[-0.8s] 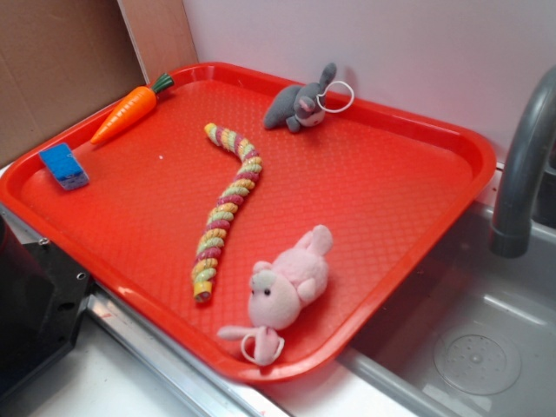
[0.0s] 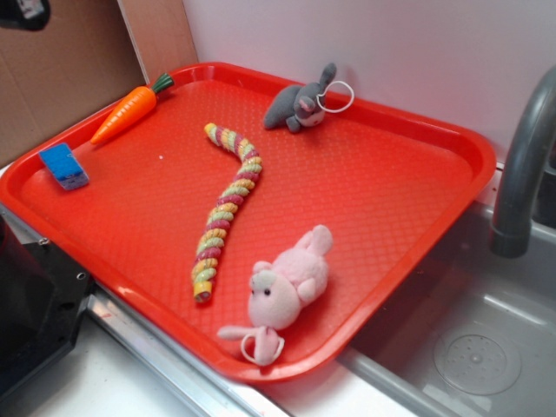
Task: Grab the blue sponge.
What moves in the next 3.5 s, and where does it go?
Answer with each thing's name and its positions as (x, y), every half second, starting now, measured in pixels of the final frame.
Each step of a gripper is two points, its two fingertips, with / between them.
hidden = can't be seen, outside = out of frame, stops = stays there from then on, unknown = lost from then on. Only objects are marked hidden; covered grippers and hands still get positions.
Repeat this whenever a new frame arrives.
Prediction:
blue sponge: (64, 167) (64, 167) (64, 167) (69, 164) (69, 166) (77, 146) hidden hidden
robot's right gripper: outside/(33, 27) outside/(47, 73) (15, 137)/(78, 118) (46, 175)/(103, 158) (60, 174)/(102, 162) (68, 154)/(109, 148) (119, 28)/(163, 30) outside

